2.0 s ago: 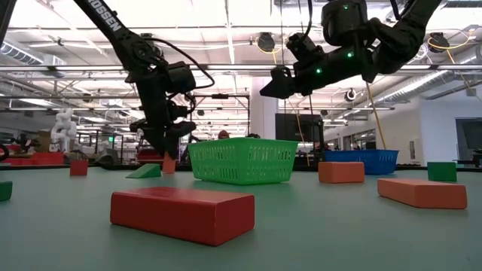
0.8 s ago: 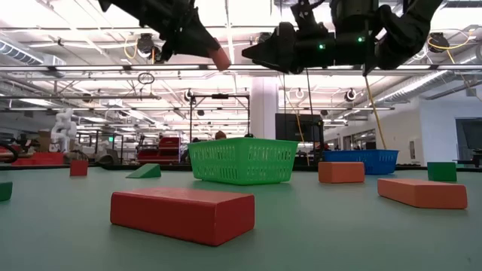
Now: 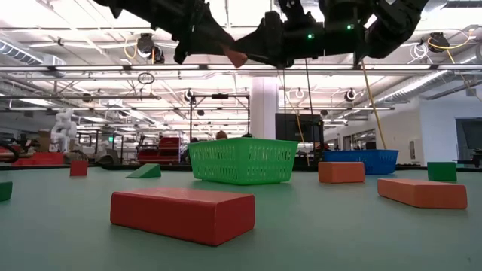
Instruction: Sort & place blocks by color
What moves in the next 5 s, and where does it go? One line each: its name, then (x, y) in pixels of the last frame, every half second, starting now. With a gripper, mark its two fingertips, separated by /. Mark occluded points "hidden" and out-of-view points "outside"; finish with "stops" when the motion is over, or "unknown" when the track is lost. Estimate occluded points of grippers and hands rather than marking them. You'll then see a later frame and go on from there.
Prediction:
small orange block: (234, 54) (208, 60) (119, 13) hidden hidden hidden hidden hidden hidden hidden hidden
robot's left gripper: (229, 52)/(233, 44) (208, 61)/(212, 53) (134, 10)/outside outside outside outside (36, 108)/(45, 107) (79, 119)/(90, 125) (74, 142)/(82, 146) (74, 152)/(84, 156) (73, 157)/(84, 161)
robot's right gripper: (231, 49)/(242, 56) (233, 44)/(243, 48) (249, 35)/(260, 36) (271, 16)/(281, 21) (274, 12)/(284, 18) (274, 12)/(284, 18) (274, 9)/(284, 16) (275, 14)/(285, 20) stops

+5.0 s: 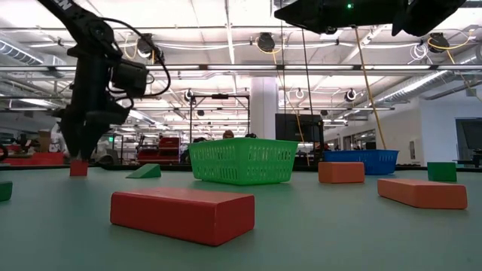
red cube: (78, 168) (78, 168) (78, 168) (81, 167) (93, 160) (165, 106) (232, 55) (243, 46) (247, 51) (247, 51) hidden
robot's left gripper: (73, 157)/(84, 161) (76, 164)/(87, 168) (71, 172)/(82, 177) (75, 173)/(82, 176) (90, 167)/(96, 168) (186, 111)/(190, 107) (238, 59)/(241, 52) (253, 58)/(256, 48) (256, 56)/(259, 46) (255, 58)/(258, 47) (244, 55)/(247, 43)
robot's right gripper: (275, 15)/(286, 20) (275, 15)/(286, 20) (275, 15)/(286, 20) (275, 15)/(286, 20) (275, 15)/(286, 20) (277, 24)/(289, 26) (262, 31)/(268, 33) (245, 49)/(252, 32) (245, 46)/(250, 33) (247, 55)/(250, 47) (256, 67)/(256, 67)

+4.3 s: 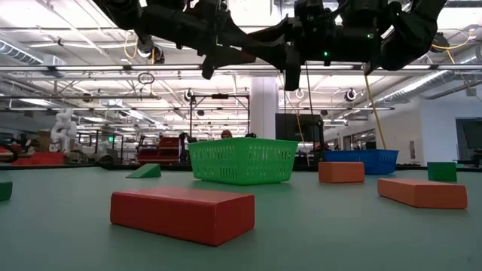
robot's left gripper: (256, 58)/(259, 46) (248, 56)/(251, 46) (243, 58)/(244, 54) (240, 62)/(240, 55) (238, 74)/(236, 67) (251, 140)/(246, 136) (253, 149)/(248, 148) (253, 164)/(249, 164) (255, 165)/(252, 166) (251, 160)/(250, 160) (254, 155)/(249, 156)
robot's right gripper: (246, 49)/(249, 41) (250, 61)/(251, 58) (255, 62)/(256, 61) (260, 59)/(264, 55) (274, 58)/(282, 60) (287, 53)/(295, 57) stops

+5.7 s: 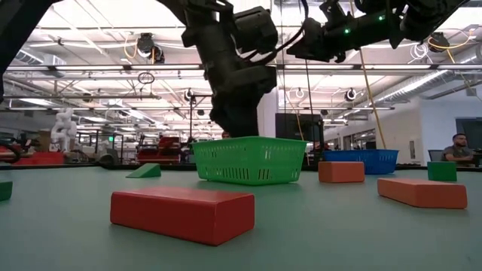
red cube: hidden hidden hidden hidden (252, 111) (252, 75) (251, 56) (250, 53) (251, 51) stops
robot's left gripper: (247, 149)/(255, 145) (253, 159)/(261, 157) (249, 174)/(257, 174) (251, 175)/(256, 175) (256, 131)/(261, 129) (258, 70)/(261, 62) (257, 63)/(257, 51) (258, 59)/(257, 47) (259, 56)/(258, 43) stops
robot's right gripper: (288, 53)/(296, 57) (287, 53)/(296, 57) (287, 53)/(295, 57) (287, 53)/(295, 57) (286, 52)/(293, 56) (281, 57)/(280, 50) (266, 36)/(263, 22) (254, 46)/(253, 28) (248, 46)/(248, 31) (248, 51)/(247, 41) (248, 49)/(248, 42)

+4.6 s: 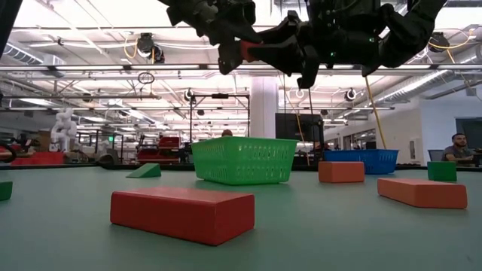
red cube: (252, 50) (252, 49) (252, 53) (266, 80) (310, 120) hidden hidden hidden hidden hidden hidden
robot's left gripper: (259, 57)/(258, 42) (259, 56)/(259, 41) (263, 58)/(262, 39) (246, 45)/(247, 28) (214, 71)/(222, 68) (214, 105)/(223, 104) (211, 110)/(220, 110) (178, 104)/(186, 103) (178, 103)/(186, 104) (196, 89)/(204, 90) (204, 78)/(212, 79)
robot's right gripper: (248, 52)/(247, 42) (248, 48)/(248, 41) (248, 48)/(247, 42) (257, 86)/(258, 78) (314, 120)/(318, 116) (339, 132)/(345, 129) (346, 138)/(358, 133) (308, 127)/(319, 129) (310, 135)/(317, 135) (367, 120)/(378, 120) (429, 135)/(447, 132)

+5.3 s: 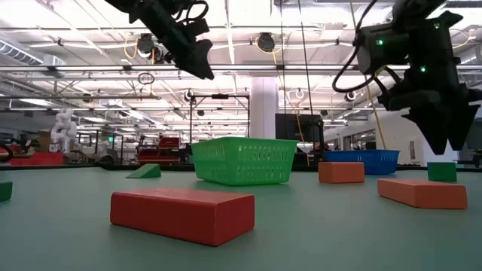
green block: (442, 172) (442, 172) (443, 172) (441, 172) (438, 172) (376, 133) (314, 94) (281, 106) hidden hidden hidden
robot's left gripper: (206, 77)/(214, 78) (208, 76)/(216, 77) (208, 76)/(216, 77) (208, 76)/(216, 77) (208, 76)/(215, 77) (199, 78)/(206, 80) stops
robot's right gripper: (445, 150)/(463, 145) (437, 167)/(453, 160) (434, 169)/(450, 164) (447, 179)/(461, 174) (448, 179)/(454, 176) (439, 174)/(443, 172) (307, 93)/(310, 101) (268, 108)/(269, 117) (255, 113)/(257, 126) (296, 112)/(293, 123) (349, 157)/(339, 158)

